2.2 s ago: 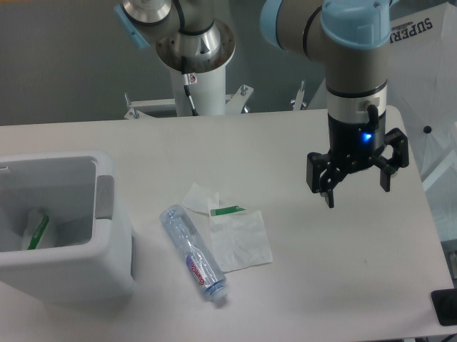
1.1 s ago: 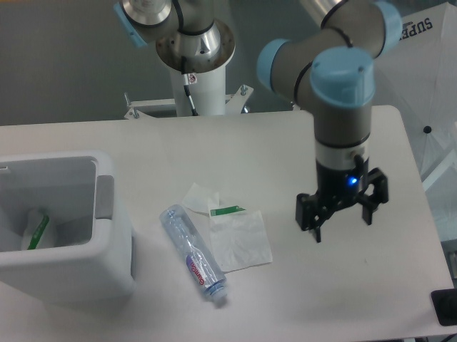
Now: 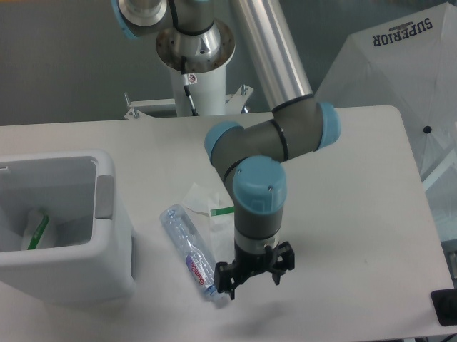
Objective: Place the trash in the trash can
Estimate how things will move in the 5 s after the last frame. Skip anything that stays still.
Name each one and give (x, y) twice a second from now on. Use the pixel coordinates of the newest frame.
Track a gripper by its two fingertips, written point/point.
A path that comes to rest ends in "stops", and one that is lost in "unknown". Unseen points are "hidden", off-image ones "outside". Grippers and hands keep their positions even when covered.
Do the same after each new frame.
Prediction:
clear plastic bottle: (193, 253) (193, 253) (193, 253) (193, 253) (193, 253) (193, 253) (194, 253) (202, 251) (227, 246) (232, 230) (157, 206)
gripper: (277, 280)/(236, 294) (254, 294)/(214, 307) (246, 296)/(208, 309) (245, 296)/(208, 309) (238, 297)/(206, 309) (228, 297)/(203, 306) (222, 298)/(206, 304) (219, 300)/(207, 303) (265, 309)/(249, 315) (291, 268)/(269, 275) (180, 238)/(154, 242)

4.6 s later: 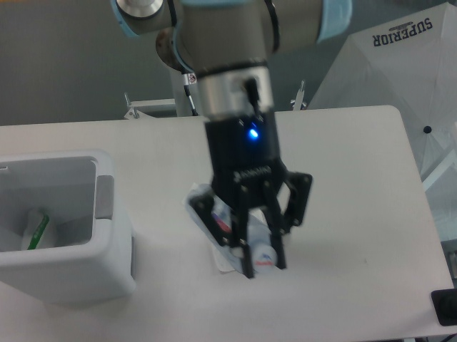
clear plastic bottle: (230, 227) (148, 203) (49, 207) (33, 213) (45, 229) (49, 234) stops
gripper: (285, 263)/(263, 270) (170, 239)/(143, 242) (45, 248)/(18, 248) (33, 255)/(6, 255) (52, 247)/outside (175, 240)/(106, 249) (275, 216)/(224, 233) (283, 195)/(237, 195) (255, 195)/(220, 181) (241, 193)/(212, 174) (233, 203)/(206, 183)

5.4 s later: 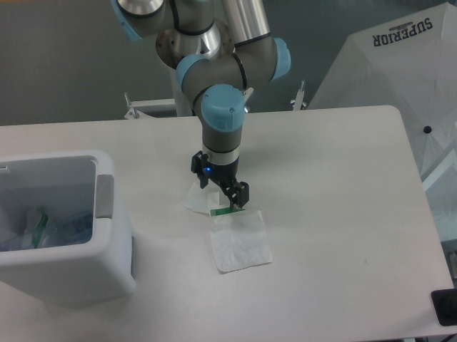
white wrapper with green stripe: (232, 230) (234, 232) (234, 237) (226, 233) (190, 214) (146, 191) (84, 181) (40, 172) (34, 173) (35, 181) (36, 189)
gripper: (233, 208)/(206, 187) (227, 207)/(213, 197) (222, 202)/(222, 202) (236, 204)/(236, 204) (222, 184)/(222, 184) (177, 128)/(177, 128) (110, 110)/(110, 110) (72, 102)/(72, 102) (65, 105)/(65, 105) (73, 117)/(73, 117) (75, 140)/(73, 138)

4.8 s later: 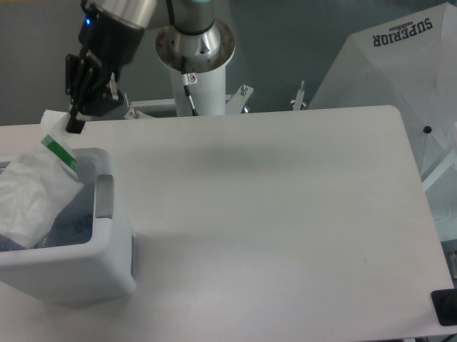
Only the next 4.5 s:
white wrapper with green stripe: (36, 187) (36, 191) (28, 192) (36, 182) (30, 204) (38, 211) (42, 214) (40, 226) (41, 230) (64, 233)
gripper: (74, 130)/(72, 128) (71, 139)/(69, 136) (49, 146)/(47, 143) (60, 135)/(58, 133) (53, 164)/(50, 161) (65, 165)/(62, 162) (60, 174)/(57, 171) (58, 197)/(54, 194) (61, 212)/(56, 208) (72, 212)/(28, 181)

